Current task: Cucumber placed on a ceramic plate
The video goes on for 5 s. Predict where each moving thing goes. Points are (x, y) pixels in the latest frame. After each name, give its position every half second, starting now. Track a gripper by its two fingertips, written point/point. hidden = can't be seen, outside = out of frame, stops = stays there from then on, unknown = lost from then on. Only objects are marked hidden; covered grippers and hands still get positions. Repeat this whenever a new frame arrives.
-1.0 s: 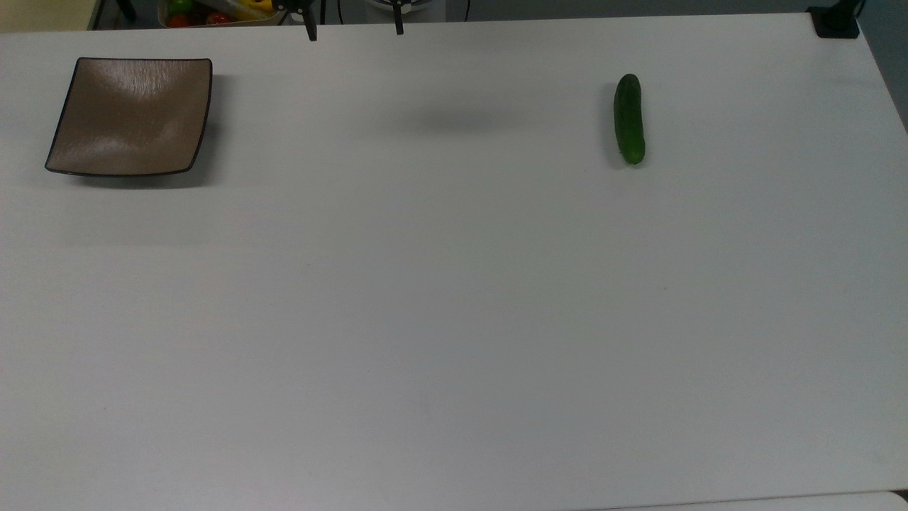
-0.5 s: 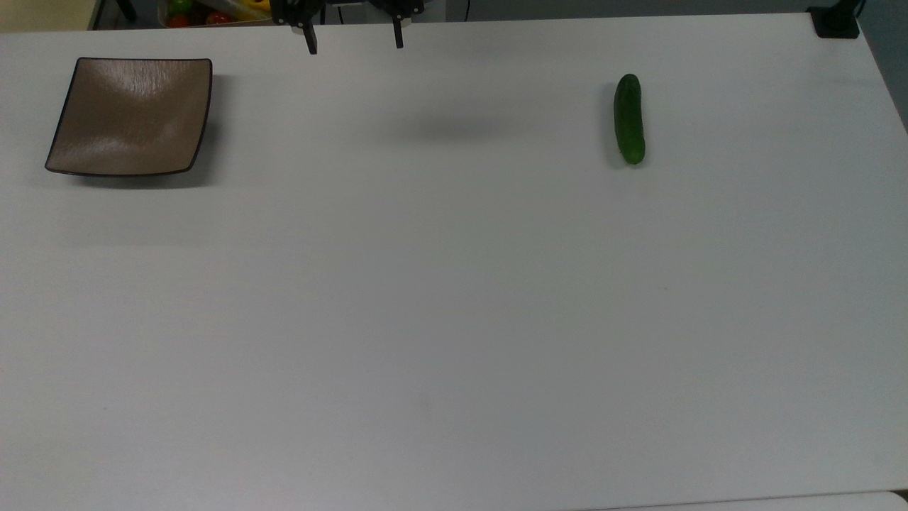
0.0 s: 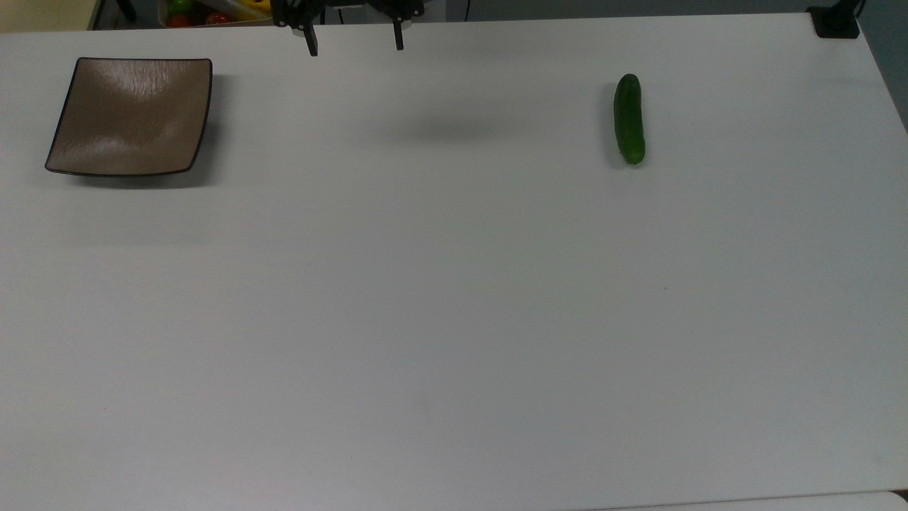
green cucumber: (629, 119) (629, 119) (629, 119) (629, 119) (629, 119) (629, 119) (629, 119) (627, 120) (617, 108) (586, 66) (502, 16)
gripper: (317, 51)/(395, 45) (354, 52)/(431, 42) (514, 25)/(587, 12) (607, 16)/(675, 5) (618, 64)/(680, 57) (612, 96)/(669, 95) (607, 111)/(661, 110) (612, 113)/(645, 112) (612, 112)/(636, 112) (576, 67)/(604, 68) (483, 8)/(514, 7)

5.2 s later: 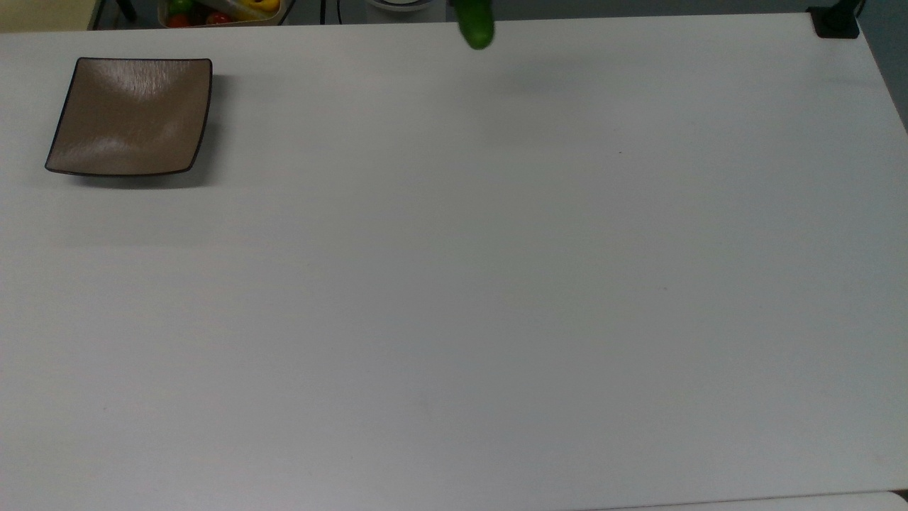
green cucumber: (472, 3) (328, 10) (242, 59) (172, 105) (143, 130) stops
gripper: outside (320, 14)/(352, 11) (228, 66)/(259, 65) (159, 105)/(189, 106) (132, 129)/(159, 130) (119, 129)/(171, 130) (106, 106)/(174, 106) (134, 23)/(211, 20) outside (330, 5)/(410, 1) (325, 31)/(405, 26)

